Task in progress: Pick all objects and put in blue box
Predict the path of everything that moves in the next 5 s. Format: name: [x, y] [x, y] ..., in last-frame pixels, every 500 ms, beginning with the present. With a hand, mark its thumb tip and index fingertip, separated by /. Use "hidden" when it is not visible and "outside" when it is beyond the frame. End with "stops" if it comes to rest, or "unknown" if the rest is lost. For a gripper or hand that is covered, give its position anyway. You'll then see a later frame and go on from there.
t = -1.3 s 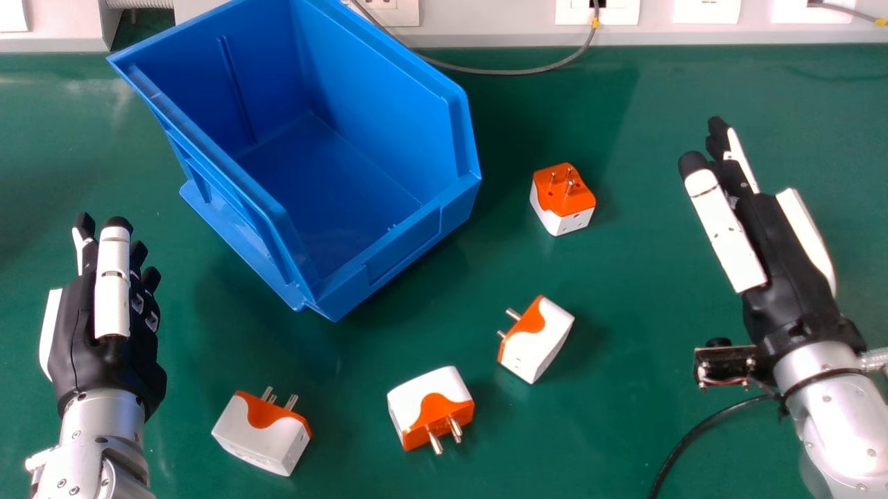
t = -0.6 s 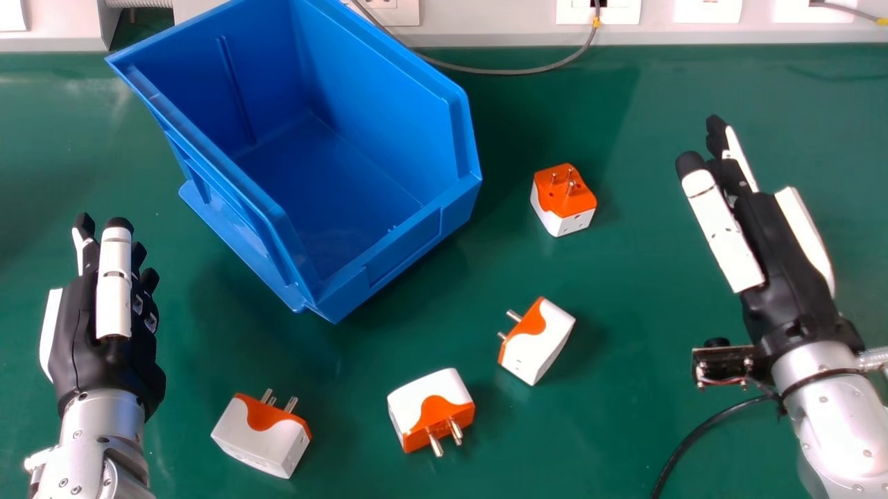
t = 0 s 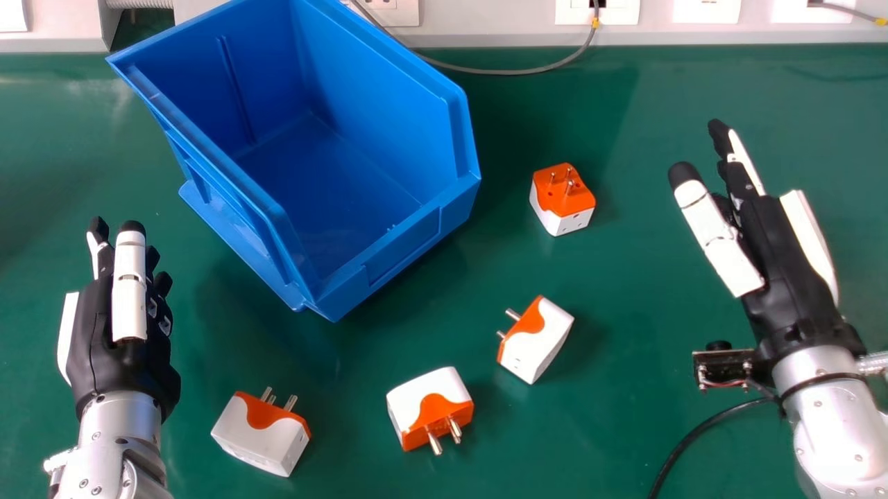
white and orange plug adapter: [563, 198] [563, 198] [563, 198] [563, 198] [563, 198] [562, 198] [554, 195] [551, 195] [550, 195] [547, 200] [540, 207]
right robot hand: [680, 171]/[716, 126] [631, 190]/[678, 136] [582, 209]/[640, 145] [541, 222]/[609, 153] [534, 215]/[607, 158] [519, 229]/[589, 168] [509, 235]/[577, 169] [511, 231]/[573, 167] [521, 238]/[577, 169] [543, 250]/[577, 178] [561, 257]/[571, 186]

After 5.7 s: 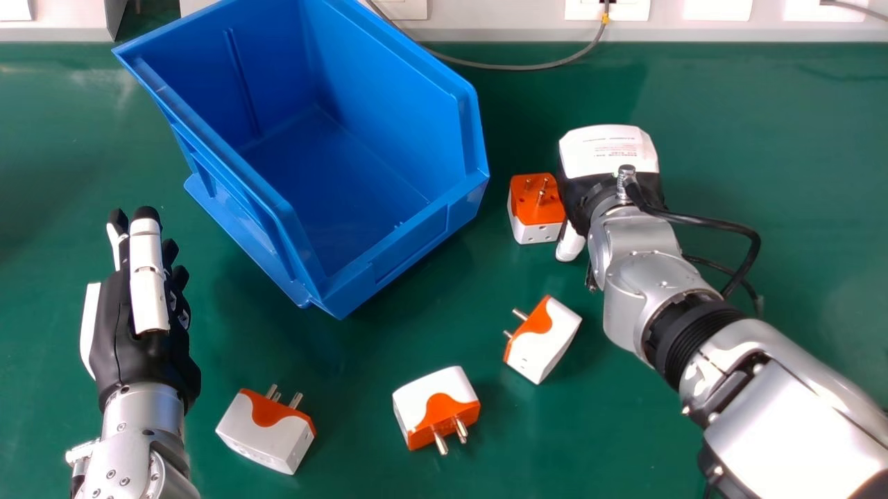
white and orange plug adapter: [537, 208] [537, 208] [530, 205] [530, 205] [530, 205] [530, 205] [530, 205] [530, 205] [528, 216] [537, 232] [544, 233]
left robot hand: [146, 212]/[117, 213] [144, 213]/[115, 215] [144, 213]/[115, 213] [144, 212]/[115, 213] [143, 209]/[114, 209] [139, 204]/[110, 205] [135, 203]/[107, 204] [135, 207]/[106, 208] [129, 233]/[100, 233] [127, 256]/[100, 254] [126, 259]/[98, 255]
right robot hand: [561, 258]/[565, 187] [568, 258]/[570, 187] [579, 243]/[595, 159] [548, 249]/[569, 114] [531, 254]/[534, 114] [536, 268]/[526, 130] [538, 275]/[523, 145] [538, 276]/[524, 159] [542, 275]/[522, 178] [559, 279]/[532, 193] [566, 277]/[538, 191]

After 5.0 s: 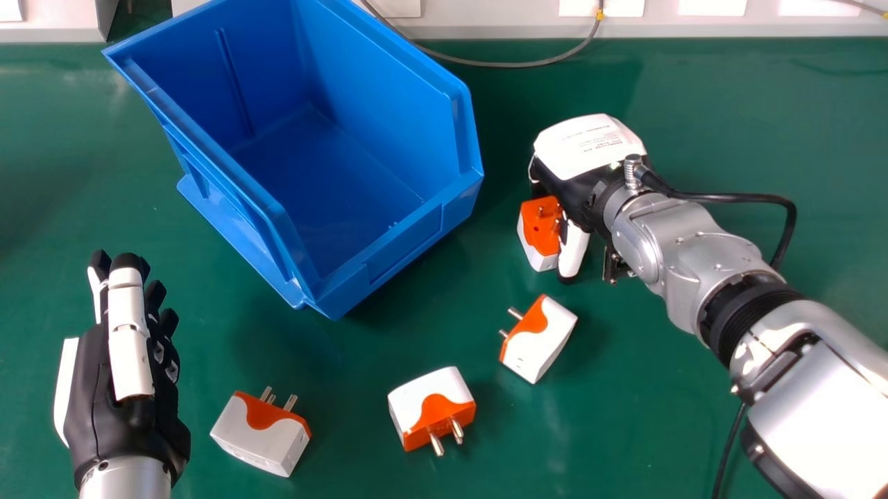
white and orange plug adapter: [544, 233] [545, 223] [562, 161] [574, 149] [547, 175] [466, 185] [380, 165] [314, 143] [289, 136] [314, 148] [323, 170]
left robot hand: [126, 259]/[98, 255] [130, 245]/[104, 241] [136, 234]/[110, 234] [139, 218]/[114, 220] [141, 212]/[114, 215] [145, 209]/[115, 212] stops
right robot hand: [566, 277]/[538, 191] [565, 269]/[542, 182] [577, 209]/[558, 118] [586, 202]/[566, 101] [557, 234]/[532, 127] [478, 245]/[449, 130] [397, 223]/[364, 110] [334, 200]/[300, 90] [316, 190]/[276, 87] [345, 197]/[302, 102] [341, 202]/[310, 108]

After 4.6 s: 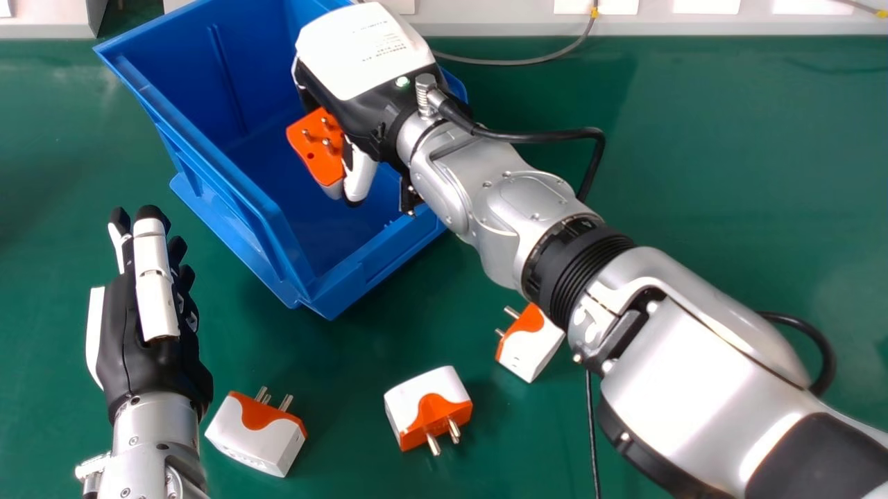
white and orange plug adapter: [322, 151] [323, 174] [325, 198] [326, 218] [324, 225] [322, 233] stops
left robot hand: [148, 212]/[119, 213] [152, 211]/[123, 212] [155, 209]/[126, 210] [159, 207]/[130, 208] [164, 201]/[133, 205] [168, 195]/[137, 201] [169, 191]/[138, 197] [165, 190]/[135, 195] [162, 188]/[131, 192] stops
right robot hand: [352, 200]/[309, 105] [339, 203]/[310, 108] [325, 206]/[311, 111] [315, 202]/[314, 106] [322, 171]/[320, 66] [329, 140]/[326, 27] [385, 147]/[390, 23] [513, 211]/[538, 75] [570, 317]/[580, 192] [578, 357]/[569, 241] [562, 359]/[532, 249]

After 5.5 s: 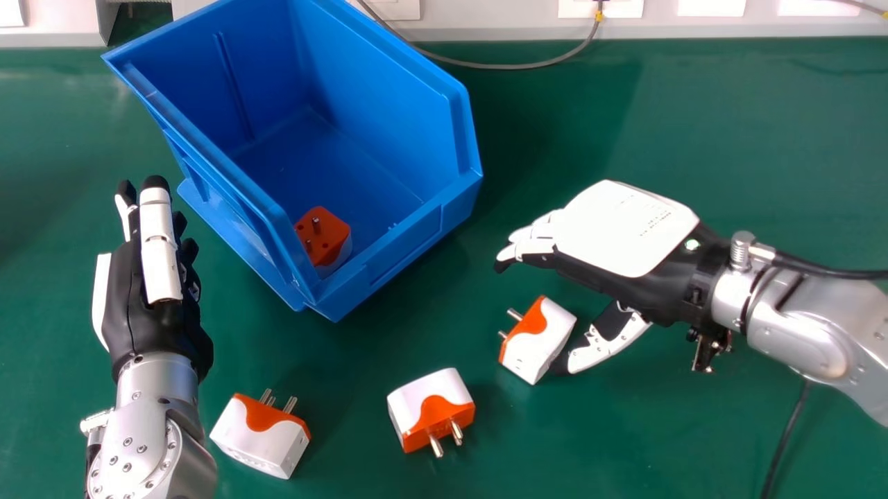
white and orange plug adapter: [536, 338] [536, 338] [536, 338] [536, 338] [535, 337] [533, 334] [527, 331] [536, 334] [540, 327] [557, 301] [549, 267]
right robot hand: [552, 369]/[499, 265] [577, 376]/[485, 272] [577, 376]/[476, 280] [577, 384]/[480, 303] [574, 380]/[478, 307] [571, 372]/[479, 313] [566, 370]/[494, 313] [565, 369]/[505, 304] [569, 363]/[514, 297] [579, 344]/[534, 269] [566, 315]/[525, 230]

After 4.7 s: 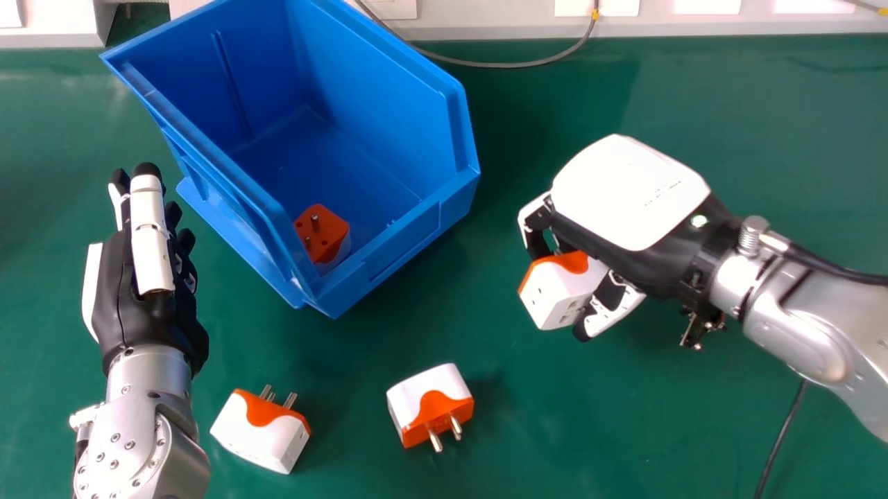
white and orange plug adapter: [562, 287] [540, 254] [444, 194] [352, 133] [292, 118] [284, 127] [287, 139] [287, 151] [283, 166] [270, 164] [256, 157]
right robot hand: [581, 334]/[540, 254] [555, 302]/[515, 215] [460, 247]/[420, 150] [372, 186]/[332, 88] [322, 169]/[276, 77] [318, 175]/[269, 88] [323, 184]/[272, 102] [329, 189]/[265, 102] [334, 196]/[253, 101] [336, 181]/[272, 75] [338, 161]/[299, 42]

